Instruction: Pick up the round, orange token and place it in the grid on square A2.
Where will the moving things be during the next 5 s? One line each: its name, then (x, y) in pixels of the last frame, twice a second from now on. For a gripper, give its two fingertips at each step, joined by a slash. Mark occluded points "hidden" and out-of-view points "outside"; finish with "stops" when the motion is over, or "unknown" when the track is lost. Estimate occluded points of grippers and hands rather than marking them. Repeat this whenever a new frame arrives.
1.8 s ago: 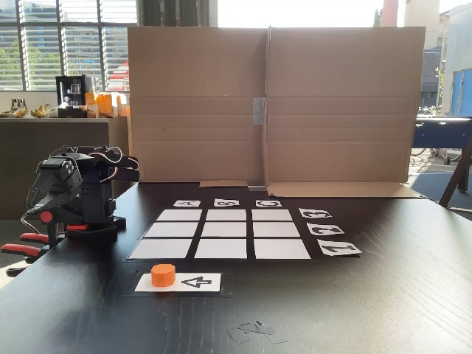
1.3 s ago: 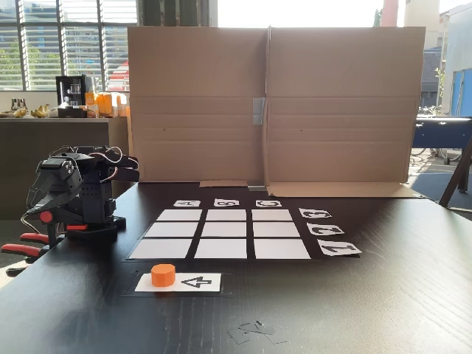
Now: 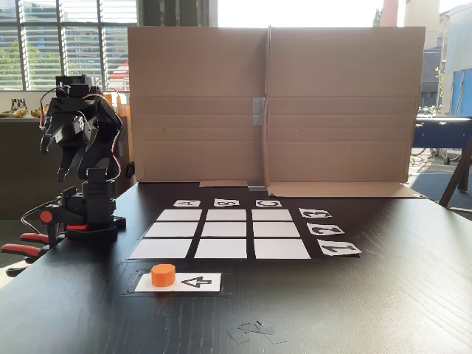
round orange token: (163, 275) (163, 275) (163, 275) (163, 275) (163, 275) (160, 274) (156, 271) (152, 268) (151, 246) (150, 219) (150, 193)
black robot gripper: (60, 181)/(46, 153) (82, 198)/(76, 178) (104, 215)/(106, 202) (127, 232)/(136, 226) (143, 250)/(160, 252) (149, 261)/(166, 266) (149, 267)/(159, 272) (148, 272)/(152, 278) (146, 253)/(154, 255) (143, 227)/(157, 226) (139, 201)/(160, 197)

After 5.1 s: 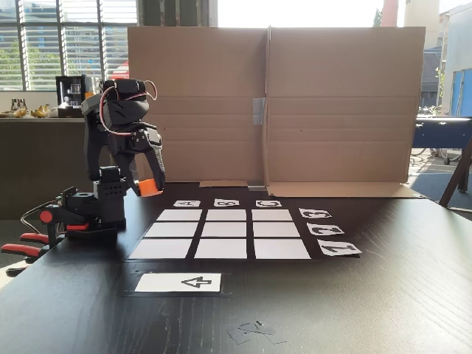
round orange token: (150, 187) (162, 182) (171, 184) (172, 193) (169, 204) (168, 215) (166, 224) stops
black robot gripper: (139, 195)/(161, 191) (152, 191)/(175, 183) (163, 193)/(183, 186) (165, 201)/(182, 194) (164, 212)/(177, 206) (164, 223)/(177, 216) (162, 232)/(175, 224) (162, 233)/(184, 216) (168, 191)/(189, 157) (175, 149)/(194, 97) (122, 118)/(128, 54)

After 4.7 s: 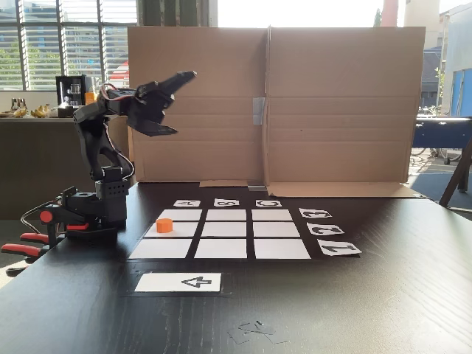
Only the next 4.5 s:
black robot gripper: (178, 132)/(196, 74) (86, 108)/(82, 41) (46, 145)/(49, 133) (56, 200)/(55, 196) (63, 214)/(63, 211) stops

